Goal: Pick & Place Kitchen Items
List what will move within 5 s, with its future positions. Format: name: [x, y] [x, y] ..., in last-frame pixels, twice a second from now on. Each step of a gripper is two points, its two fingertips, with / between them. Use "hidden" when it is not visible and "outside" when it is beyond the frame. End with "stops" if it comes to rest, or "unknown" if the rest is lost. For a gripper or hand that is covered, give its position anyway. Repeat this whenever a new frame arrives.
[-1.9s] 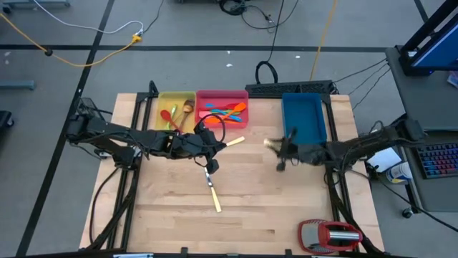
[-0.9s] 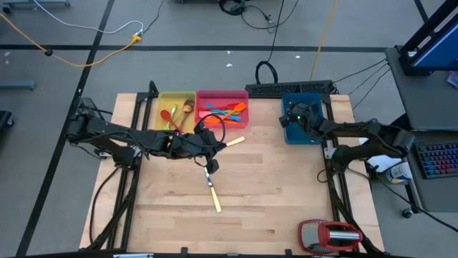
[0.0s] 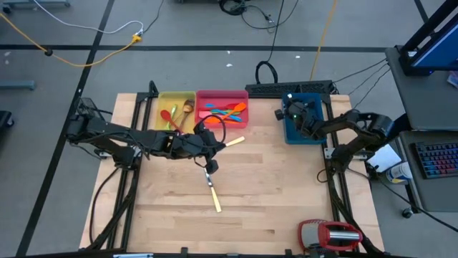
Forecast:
cream-handled knife: [224, 146] [224, 146] [224, 146] [224, 146] [224, 146] [224, 146] [224, 146] [224, 146] [224, 146] [226, 149] [228, 165]
robot's left gripper: [226, 144]/[226, 145] [224, 144]/[225, 145] [224, 144]/[224, 145] [215, 150]/[216, 151] [215, 163]/[216, 164] [216, 159]/[217, 160] [220, 154]/[220, 155] [225, 143]/[227, 149] [225, 143]/[227, 147] [227, 150]/[228, 151] [233, 166]/[233, 168]
robot's right gripper: [287, 97]/[291, 96] [286, 104]/[290, 102] [284, 103]/[289, 101] [275, 108]/[280, 104] [257, 148]/[260, 140] [258, 172]/[258, 164] [257, 174]/[258, 166] stops

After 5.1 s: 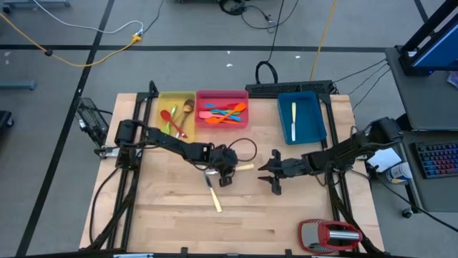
cream-handled knife: [229, 169] [231, 172] [233, 174] [234, 173] [235, 174] [235, 174] [242, 168] [263, 147] [285, 125] [302, 116] [305, 120]
robot's left gripper: [234, 169]/[234, 170] [238, 173]/[238, 175] [238, 172]/[239, 175] [240, 172]/[240, 175] [240, 172]/[240, 175] [241, 171]/[241, 175] [244, 165]/[245, 173] [245, 164]/[247, 173] [244, 169]/[246, 178] stops
robot's right gripper: [257, 177]/[257, 170] [250, 177]/[251, 170] [249, 175]/[250, 167] [249, 174]/[250, 169] [249, 175]/[249, 171] [250, 175]/[250, 171] [250, 172]/[251, 169] [263, 155]/[264, 151] [292, 124]/[295, 121] [310, 128]/[314, 127] [311, 126]/[315, 125]

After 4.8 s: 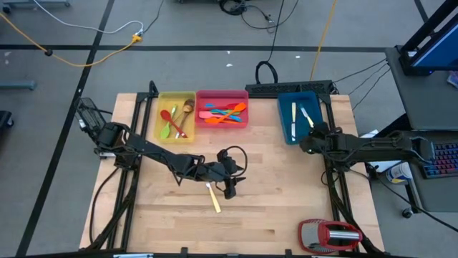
cream-handled knife: [213, 189] [213, 189] [213, 189] [213, 189] [213, 189] [211, 190] [211, 190] [213, 191] [219, 188] [225, 185] [232, 182]
robot's left gripper: [244, 169]/[246, 178] [244, 169]/[246, 177] [244, 169]/[246, 178] [226, 184]/[223, 193] [215, 193]/[210, 201] [215, 193]/[210, 199] [215, 190]/[211, 197] [215, 193]/[213, 195] [225, 188]/[224, 191] [234, 183]/[234, 186] [239, 181]/[238, 183]
robot's right gripper: [312, 127]/[316, 126] [306, 122]/[311, 121] [303, 119]/[309, 118] [284, 123]/[288, 120] [274, 139]/[275, 134] [270, 160]/[271, 154] [265, 162]/[266, 156] [263, 171]/[263, 165] [263, 183]/[263, 176] [261, 186]/[260, 179] [258, 183]/[258, 176]

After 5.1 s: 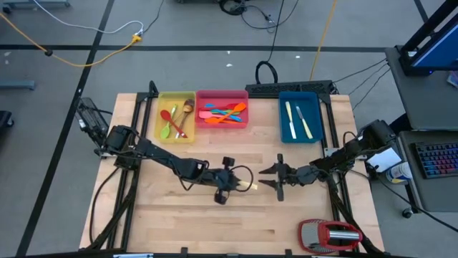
cream-handled knife: [233, 181] [238, 178] [243, 176] [243, 173] [244, 173] [244, 173] [246, 171] [248, 169] [272, 145] [292, 125] [299, 118]
robot's left gripper: [240, 181]/[240, 183] [246, 181]/[245, 184] [251, 175]/[250, 178] [252, 172]/[252, 175] [253, 171]/[253, 174] [253, 171]/[253, 175] [248, 168]/[249, 175] [245, 158]/[248, 165] [243, 154]/[246, 160] stops
robot's right gripper: [258, 181]/[258, 174] [258, 180]/[258, 172] [258, 184]/[257, 174] [253, 180]/[253, 171] [253, 176]/[253, 173] [253, 177]/[253, 173] [254, 176]/[254, 173] [256, 172]/[256, 169] [277, 146]/[280, 144] [288, 125]/[291, 124] [297, 114]/[300, 114]

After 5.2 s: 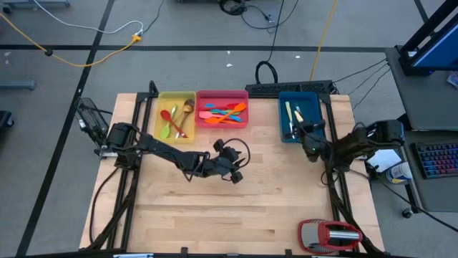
robot's left gripper: [242, 152]/[245, 157] [241, 148]/[245, 154] [241, 147]/[245, 153] [241, 147]/[244, 153] [241, 147]/[244, 153] [242, 150]/[244, 153] [243, 151]/[243, 151] [235, 149]/[235, 149] [216, 146]/[216, 146] [196, 140]/[196, 140] [189, 145]/[189, 145]
robot's right gripper: [294, 114]/[297, 113] [294, 111]/[298, 110] [288, 114]/[296, 111] [285, 109]/[293, 105] [280, 113]/[288, 108] [276, 120]/[279, 117] [273, 126]/[273, 126] [273, 137]/[273, 137] [270, 149]/[270, 149] [277, 152]/[277, 152] [281, 159]/[281, 159]

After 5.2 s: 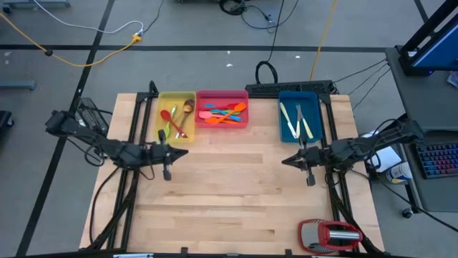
robot's right gripper: [284, 161]/[284, 161] [291, 163]/[291, 163] [294, 162]/[294, 162] [295, 164]/[295, 164] [294, 166]/[294, 166] [294, 166]/[294, 166] [293, 166]/[293, 166] [293, 170]/[293, 170] [295, 180]/[295, 180] [292, 173]/[292, 173] [292, 173]/[292, 173]

